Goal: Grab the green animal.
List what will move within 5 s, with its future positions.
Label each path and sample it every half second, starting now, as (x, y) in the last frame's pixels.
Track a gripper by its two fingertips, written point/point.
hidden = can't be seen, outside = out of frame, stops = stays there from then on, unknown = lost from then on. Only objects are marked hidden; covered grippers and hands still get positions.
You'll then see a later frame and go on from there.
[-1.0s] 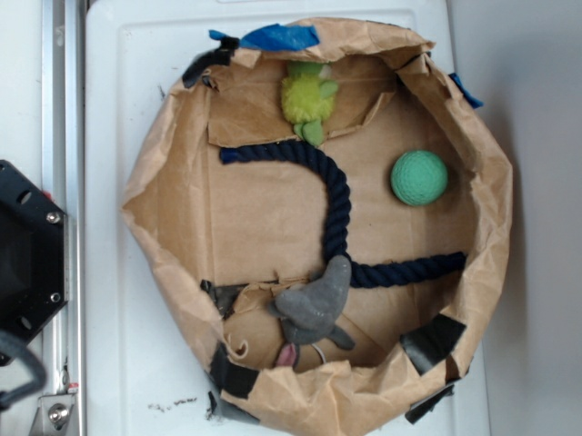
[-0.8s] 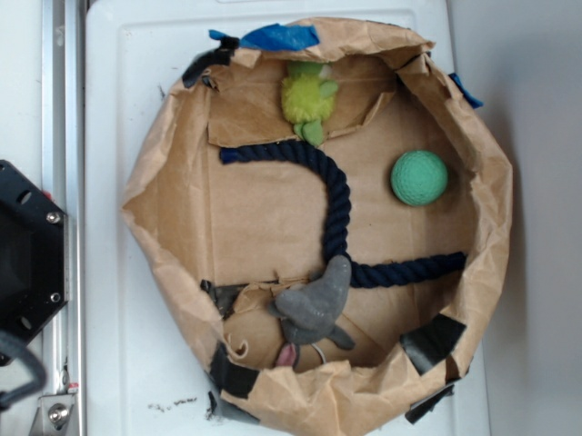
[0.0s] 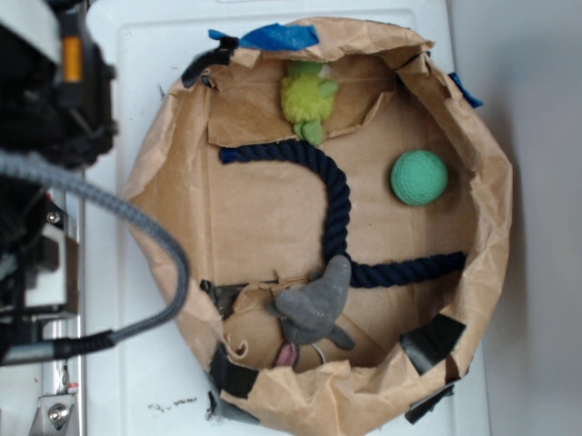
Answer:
robot's right gripper: (77, 147)/(71, 288) (126, 147)/(157, 283) (303, 182)/(390, 256) (258, 144)/(345, 187) (260, 131)/(342, 159) (276, 128)/(359, 153) (305, 139)/(384, 168) (306, 136)/(385, 166) (299, 129)/(376, 156) (280, 107)/(354, 128) (303, 106)/(355, 119)

